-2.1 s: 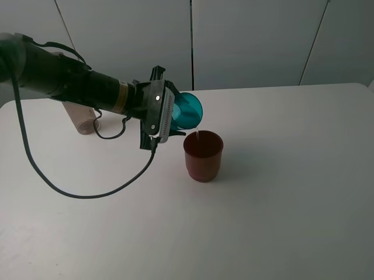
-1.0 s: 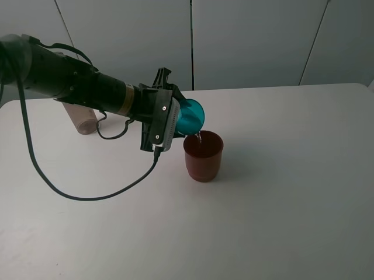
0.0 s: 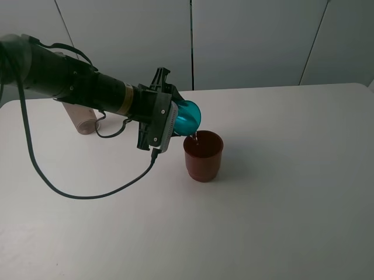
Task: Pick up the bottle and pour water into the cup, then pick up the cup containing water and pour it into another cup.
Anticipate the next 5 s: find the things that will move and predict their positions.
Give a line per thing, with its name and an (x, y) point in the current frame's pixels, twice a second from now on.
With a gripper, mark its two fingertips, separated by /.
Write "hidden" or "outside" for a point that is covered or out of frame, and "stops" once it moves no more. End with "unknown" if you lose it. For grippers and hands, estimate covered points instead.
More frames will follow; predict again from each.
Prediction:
teal translucent cup: (183, 117) (184, 116) (187, 112) (191, 110) (192, 113) (192, 115) (193, 115) (194, 115) (194, 116) (203, 101) (186, 84)
black robot gripper: (181, 135)/(188, 104) (180, 133)/(189, 103) (181, 128)/(193, 97) (184, 124)/(198, 94) (185, 125)/(201, 96) (184, 124)/(202, 97) (185, 122)/(205, 98) (187, 120)/(209, 98) (187, 119)/(210, 98) (199, 112)/(214, 81) (194, 101)/(192, 73)

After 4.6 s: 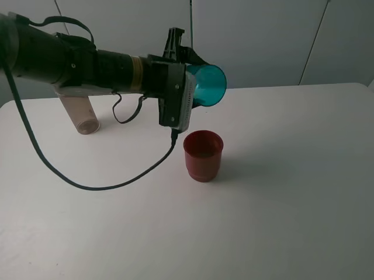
teal translucent cup: (205, 85) (179, 83) (162, 90) (158, 107) (156, 117) (155, 120) (154, 123) stops
black robot gripper: (204, 103)/(212, 66) (191, 100)/(184, 76) (181, 103)/(167, 88) (178, 118)/(164, 105) (176, 127)/(163, 114) (175, 130)/(162, 117) (174, 133)/(161, 120) (169, 98)/(159, 89) (163, 56)/(156, 51) outside outside

